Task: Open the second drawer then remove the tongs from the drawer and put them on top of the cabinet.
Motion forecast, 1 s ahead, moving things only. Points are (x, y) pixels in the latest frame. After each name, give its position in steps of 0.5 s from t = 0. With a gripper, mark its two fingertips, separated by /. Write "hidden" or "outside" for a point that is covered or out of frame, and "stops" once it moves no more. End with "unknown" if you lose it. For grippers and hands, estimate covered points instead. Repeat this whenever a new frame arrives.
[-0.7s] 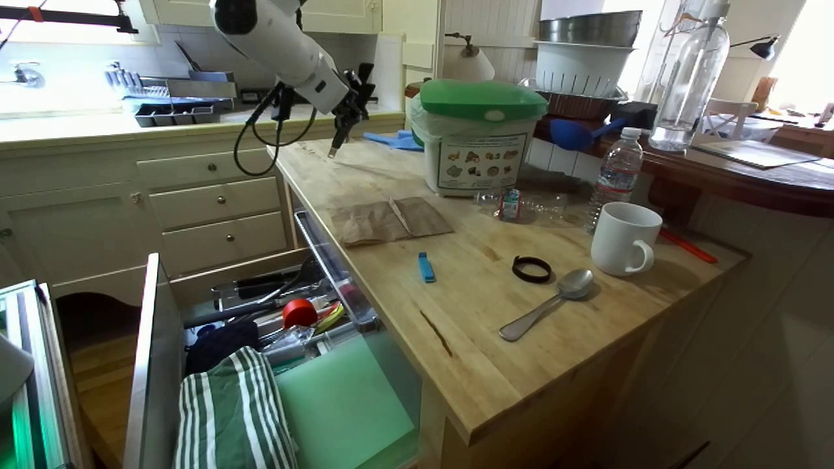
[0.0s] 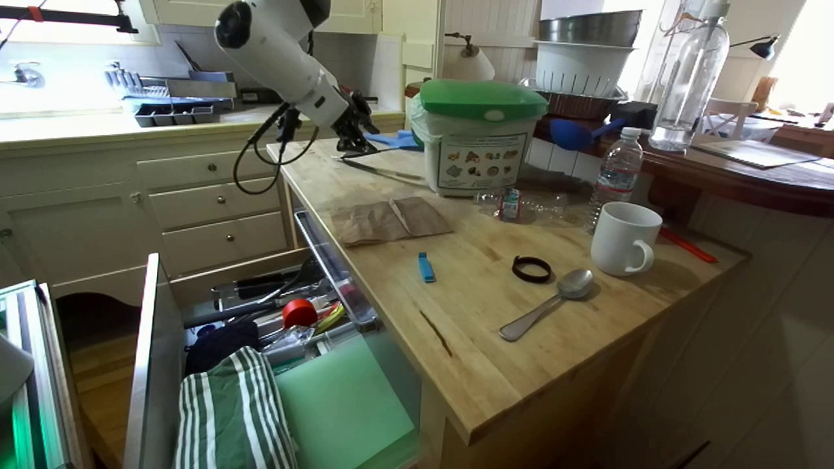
gripper: (373, 151)/(375, 136) (328, 96)/(334, 69) (283, 124)/(288, 109)

